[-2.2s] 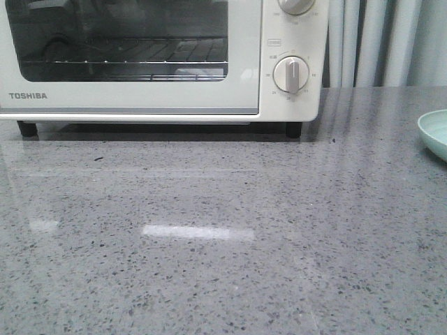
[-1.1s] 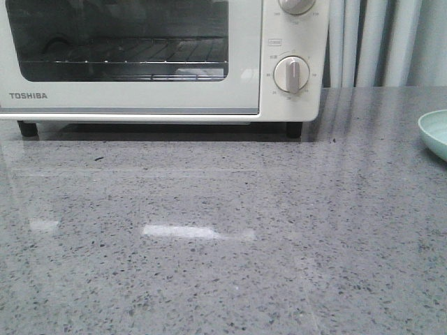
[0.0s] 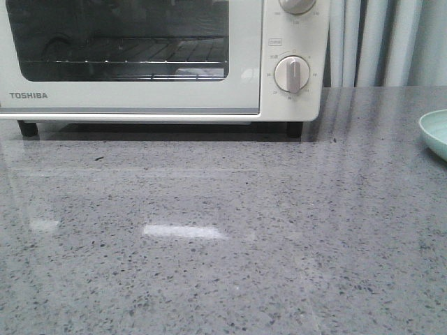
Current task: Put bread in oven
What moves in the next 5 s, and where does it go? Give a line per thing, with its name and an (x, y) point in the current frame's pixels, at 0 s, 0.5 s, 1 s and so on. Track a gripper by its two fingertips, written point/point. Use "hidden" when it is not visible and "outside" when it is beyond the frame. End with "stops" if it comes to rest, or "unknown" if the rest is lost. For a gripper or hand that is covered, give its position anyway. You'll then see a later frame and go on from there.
oven door with glass window: (129, 56) (129, 56) (129, 56) (129, 56) (129, 56) (129, 135) (129, 155) stops
golden croissant: hidden hidden hidden hidden hidden hidden hidden hidden hidden (291, 55) (156, 41)
black gripper: outside outside outside outside outside outside outside outside outside (288, 36)/(311, 51) (124, 38)/(165, 41)

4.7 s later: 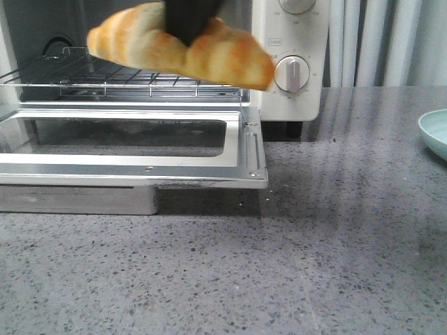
golden croissant: (181, 47) (140, 36) (154, 24) (163, 37) (172, 50) stops
black gripper: (170, 32)/(189, 46) (93, 42)/(149, 38) (125, 39)/(162, 27) outside outside outside outside outside outside outside outside

